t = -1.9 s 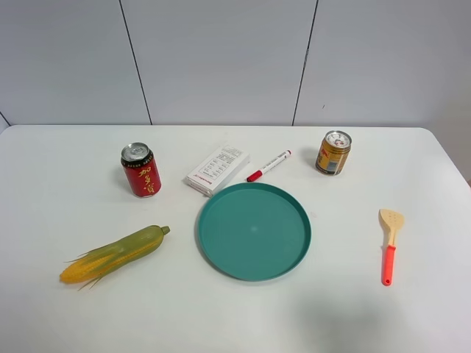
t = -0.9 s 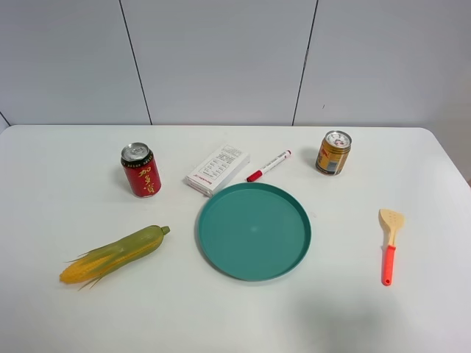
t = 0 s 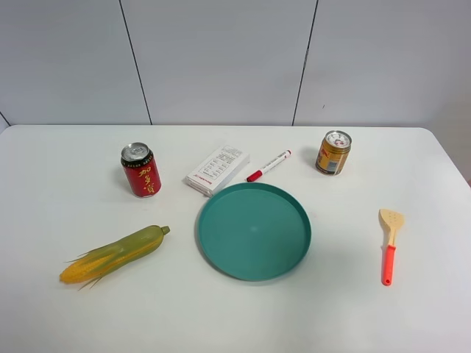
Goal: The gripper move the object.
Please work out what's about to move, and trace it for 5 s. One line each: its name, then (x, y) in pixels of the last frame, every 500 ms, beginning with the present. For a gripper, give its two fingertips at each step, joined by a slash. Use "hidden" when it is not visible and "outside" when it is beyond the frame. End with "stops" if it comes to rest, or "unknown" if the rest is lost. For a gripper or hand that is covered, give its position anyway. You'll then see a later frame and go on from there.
gold drink can: (334, 152) (334, 152) (334, 152) (334, 152) (334, 152) (334, 152) (334, 152) (334, 152) (333, 153) (332, 155) (336, 142)
black robot gripper: outside (437, 150)/(470, 149) (391, 114)/(453, 111) (342, 124)/(394, 120) (325, 140)/(372, 137) (320, 137)/(365, 134) (313, 151)/(356, 148) (310, 154)/(353, 151) (313, 154)/(350, 151) (318, 155)/(348, 152) (321, 143)/(354, 136)

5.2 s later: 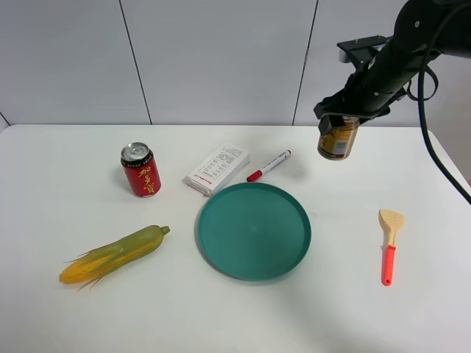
gold drink can: (339, 134) (292, 151) (245, 168) (211, 178) (185, 185) (175, 185) (175, 192) (175, 196) stops
black robot gripper: (323, 135)/(357, 125) (282, 156)/(304, 140) (240, 177)/(250, 156) (208, 192)/(213, 167) (183, 202)/(187, 175) (171, 202)/(178, 175) (169, 207)/(179, 182) (169, 213)/(179, 187) (169, 214)/(180, 188) (172, 209)/(189, 177) (174, 204)/(198, 166)

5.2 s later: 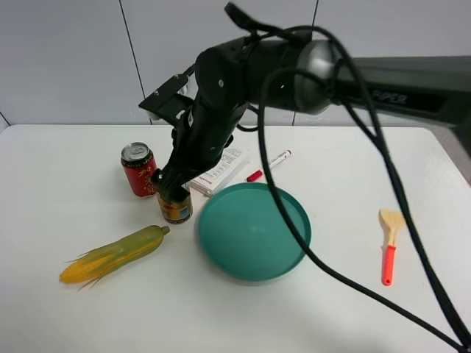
black robot gripper: (175, 202)/(201, 163) (216, 185)/(256, 143) (292, 144)/(347, 112) (366, 101)/(431, 79) outside outside outside outside outside outside outside

